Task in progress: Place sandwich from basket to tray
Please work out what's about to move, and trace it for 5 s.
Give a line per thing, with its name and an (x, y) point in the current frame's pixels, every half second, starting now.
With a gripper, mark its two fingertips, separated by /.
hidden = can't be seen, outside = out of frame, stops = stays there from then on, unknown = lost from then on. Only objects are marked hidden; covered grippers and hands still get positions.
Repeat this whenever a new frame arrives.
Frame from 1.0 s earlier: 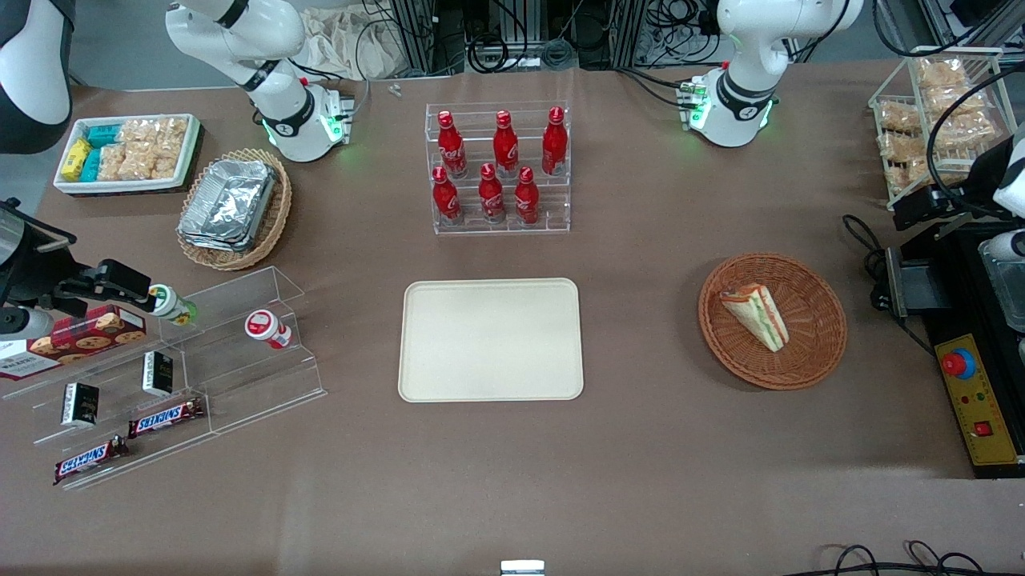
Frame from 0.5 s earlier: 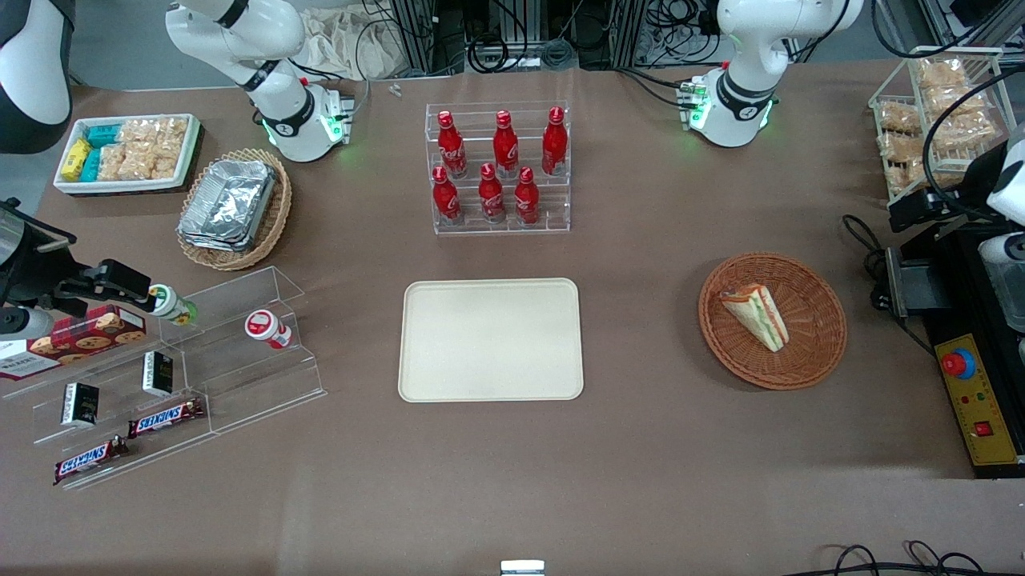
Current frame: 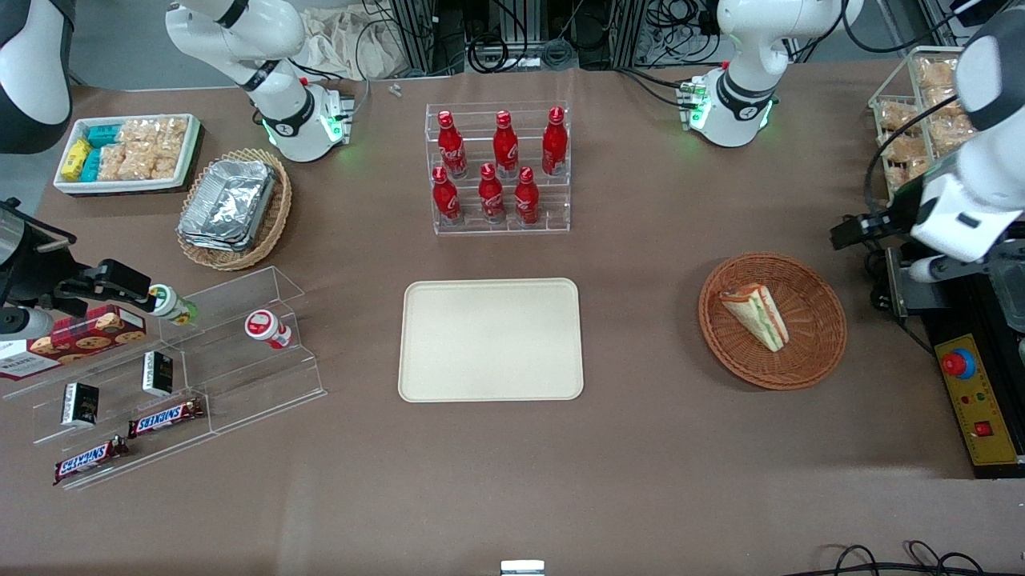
triangular sandwich: (756, 315) (756, 315) (756, 315) (756, 315) (770, 305) (794, 286) (806, 271) (739, 275) (668, 283) (591, 310) (567, 331)
gripper: (839, 243)/(895, 231) (775, 287)/(812, 262) (759, 306)/(788, 277) (748, 314)/(773, 286) (751, 310)/(763, 296) (775, 283)/(781, 277) (817, 257)/(822, 252) (750, 259)/(758, 256) (667, 253)/(675, 252) (585, 278)/(593, 277) (559, 307)/(566, 306)

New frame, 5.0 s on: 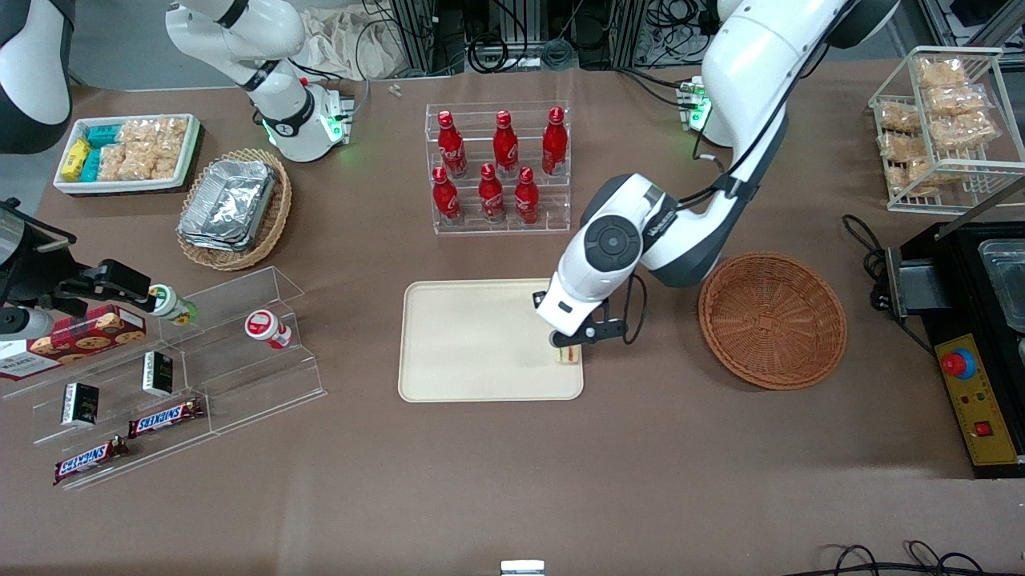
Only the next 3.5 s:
gripper: (559, 307)/(566, 306) (552, 314)/(560, 312) (552, 303)/(589, 297) (626, 264)/(678, 254) (761, 254)/(822, 249) (870, 250)/(936, 249) (868, 248)/(934, 248) (883, 249)/(950, 247)

